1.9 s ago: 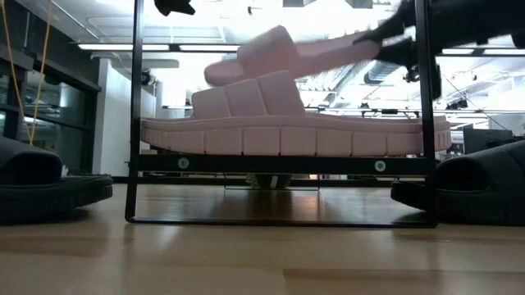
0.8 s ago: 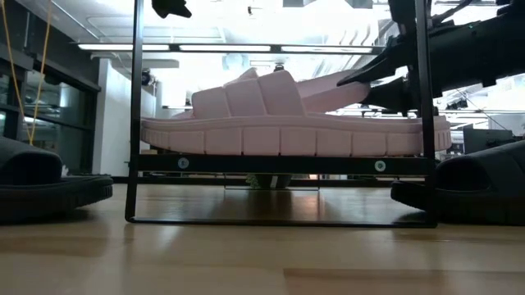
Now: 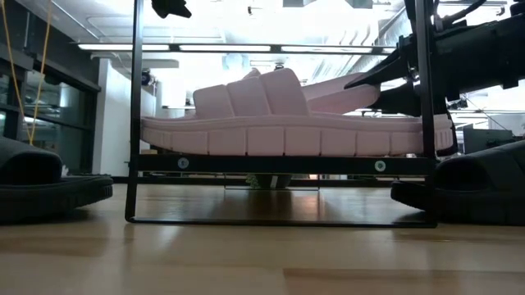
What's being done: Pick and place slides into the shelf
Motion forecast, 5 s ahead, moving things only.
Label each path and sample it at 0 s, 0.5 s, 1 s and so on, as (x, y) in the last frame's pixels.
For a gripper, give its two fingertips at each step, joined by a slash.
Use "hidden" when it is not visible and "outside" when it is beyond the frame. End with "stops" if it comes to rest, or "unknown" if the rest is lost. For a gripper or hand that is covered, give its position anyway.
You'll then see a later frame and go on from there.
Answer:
pink slide: (277, 102) (276, 109) (276, 117) (287, 118) (283, 122) (281, 123) (281, 120) (279, 125) hidden hidden hidden
pink slide: (290, 122) (291, 123) (291, 123) (291, 123) (281, 122) (275, 121) stops
black metal shelf: (281, 135) (281, 135) (281, 135) (281, 135) (271, 135) (264, 135) stops
robot's left gripper: (182, 14)/(179, 7) (182, 14)/(179, 7) (182, 14)/(179, 6) (181, 15)/(177, 7) (181, 15)/(177, 7) (180, 16)/(176, 7) (180, 16)/(176, 7) (180, 16)/(176, 8) (178, 17)/(174, 8) (178, 18)/(175, 9) (182, 34)/(179, 22)
robot's right gripper: (346, 89)/(348, 98) (342, 81)/(348, 107) (344, 102)/(354, 133) (363, 88)/(373, 116) (348, 141)/(363, 164) (350, 109)/(366, 128) (346, 112)/(369, 137) (346, 118)/(370, 140) (354, 125)/(379, 147) (353, 82)/(371, 105) (347, 58)/(361, 73)

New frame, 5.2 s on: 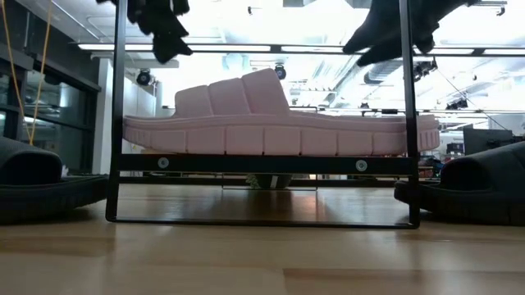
robot's left gripper: (187, 51)/(184, 38) (191, 24)/(179, 5) outside outside (98, 27)/(66, 27) (48, 90)/(9, 92) outside outside outside outside outside
robot's right gripper: (343, 52)/(356, 63) (318, 14)/(332, 26) (313, 5)/(321, 22) outside/(318, 18) outside/(317, 21) (316, 5)/(321, 30) (316, 5)/(321, 30) (316, 5)/(322, 32) (317, 1)/(322, 32) outside/(320, 27) outside/(321, 20)

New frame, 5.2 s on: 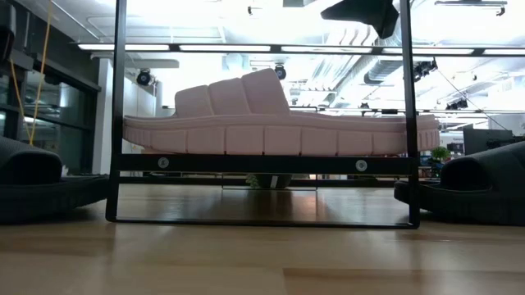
black slide: (37, 183) (42, 182) (49, 180) (51, 179) (43, 179) (33, 102) (45, 31) (72, 5) (115, 22) (162, 46) (208, 71)
robot's left gripper: outside/(1, 145) (34, 169)/(49, 131) (40, 159)/(46, 141) (43, 150)/(44, 148) (11, 146)/(11, 146) outside outside outside outside (209, 20)/(209, 20) (220, 58)/(220, 58)
robot's right gripper: outside/(320, 16) outside/(320, 12) outside/(321, 10) outside/(321, 9) outside/(321, 11) outside/(321, 11) outside/(321, 12) outside/(321, 12) outside/(319, 11) outside/(316, 14) (307, 14)/(315, 33)

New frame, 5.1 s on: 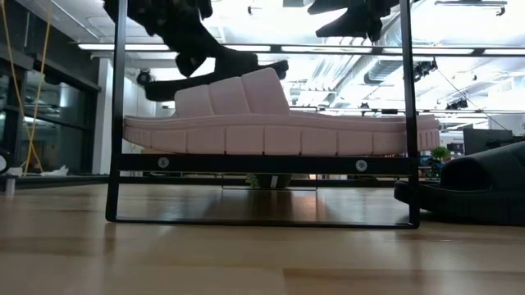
black slide: (217, 76) (225, 102) (236, 103) (242, 108) (248, 113) hidden hidden hidden hidden hidden hidden
robot's left gripper: (223, 55)/(223, 55) (235, 81)/(235, 81) (247, 83)/(247, 83) (252, 99)/(252, 99) (258, 95)/(258, 95) (261, 106)/(261, 106) (275, 108)/(275, 108) (265, 123)/(265, 123) (264, 124)/(266, 121) (262, 127)/(267, 119) (263, 122)/(265, 111)

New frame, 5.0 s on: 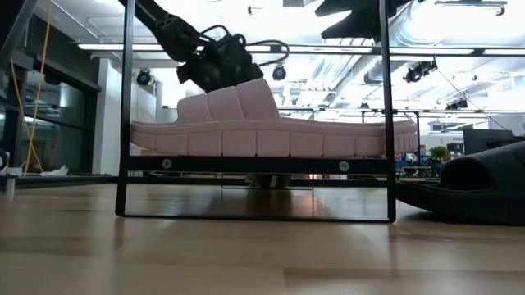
robot's left gripper: (263, 122)/(265, 111) (270, 61)/(268, 47) (262, 52)/(262, 41) outside outside outside outside outside (159, 0)/outside (159, 1)/outside (158, 5)/outside
robot's right gripper: (314, 17)/(321, 35) (317, 25)/(324, 41) (318, 25)/(324, 42) (318, 25)/(324, 42) (317, 23)/(323, 41) (320, 10)/(324, 37) outside/(332, 21) outside/(354, 3) outside/(378, 7) outside/(417, 17) (518, 30)/(454, 42)

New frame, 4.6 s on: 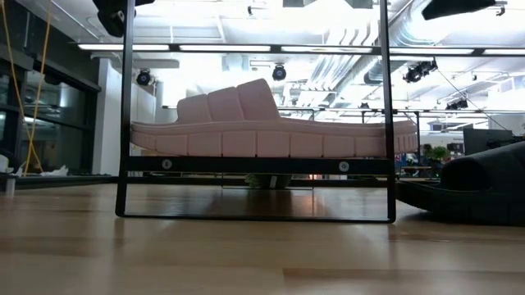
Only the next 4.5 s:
black slide: (482, 188) (482, 188) (482, 188) (482, 187) (479, 187) (477, 186) (476, 182) (474, 171) (476, 162) (482, 151)
robot's left gripper: (159, 2)/outside (158, 5)/outside (155, 12)/outside stops
robot's right gripper: outside/(423, 17) outside/(462, 51) outside/(484, 86) outside/(493, 133) (523, 173)/(470, 140) (500, 173)/(459, 145) (490, 166)/(480, 159) (488, 164)/(487, 164) (492, 164)/(492, 164) (490, 133)/(490, 133)

